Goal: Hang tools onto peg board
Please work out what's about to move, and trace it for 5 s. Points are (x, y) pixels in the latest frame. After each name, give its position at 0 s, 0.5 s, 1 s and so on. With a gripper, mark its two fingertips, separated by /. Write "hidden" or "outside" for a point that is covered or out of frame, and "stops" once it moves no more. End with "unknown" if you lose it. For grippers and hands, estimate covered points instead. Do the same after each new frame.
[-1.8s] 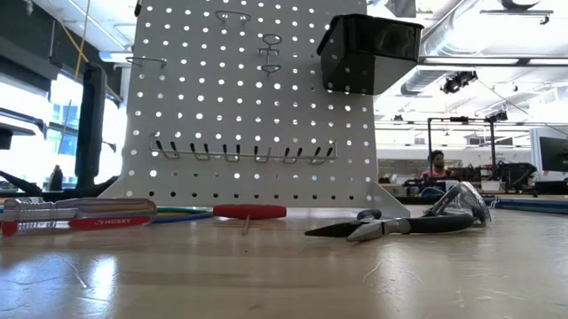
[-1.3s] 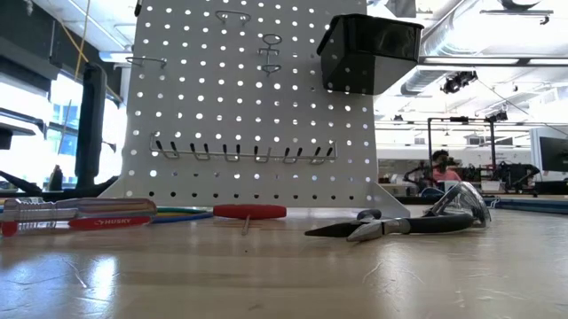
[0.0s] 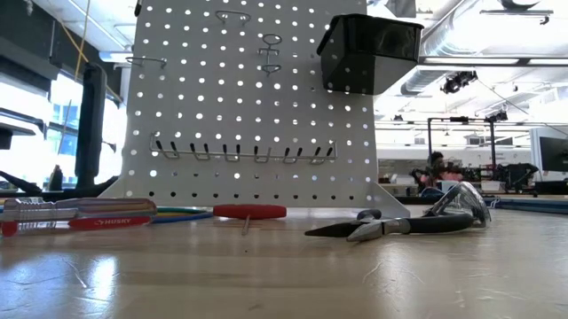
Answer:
robot's left gripper: outside outside outside outside (20, 164)/(22, 164) outside outside/(9, 106) outside (7, 137)/(8, 108) (6, 138)/(7, 109) (16, 226)/(24, 220)

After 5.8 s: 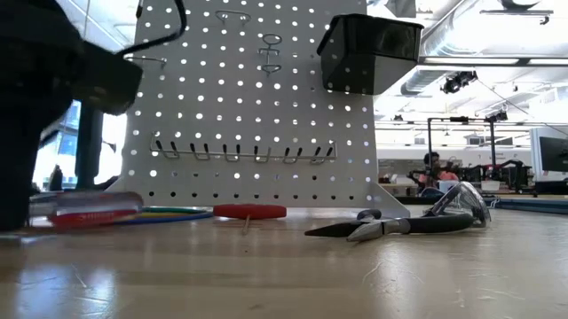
clear and red Husky screwdriver: (73, 211) (58, 75) hidden hidden hidden hidden hidden hidden hidden hidden hidden
robot's left gripper: (13, 226)/(14, 225) outside outside outside outside outside outside outside outside outside outside

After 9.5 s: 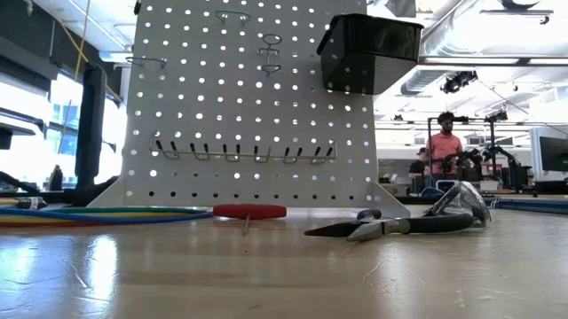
robot's left gripper: outside outside outside outside outside outside outside outside outside (83, 104)/(122, 72) (230, 175)/(262, 157)

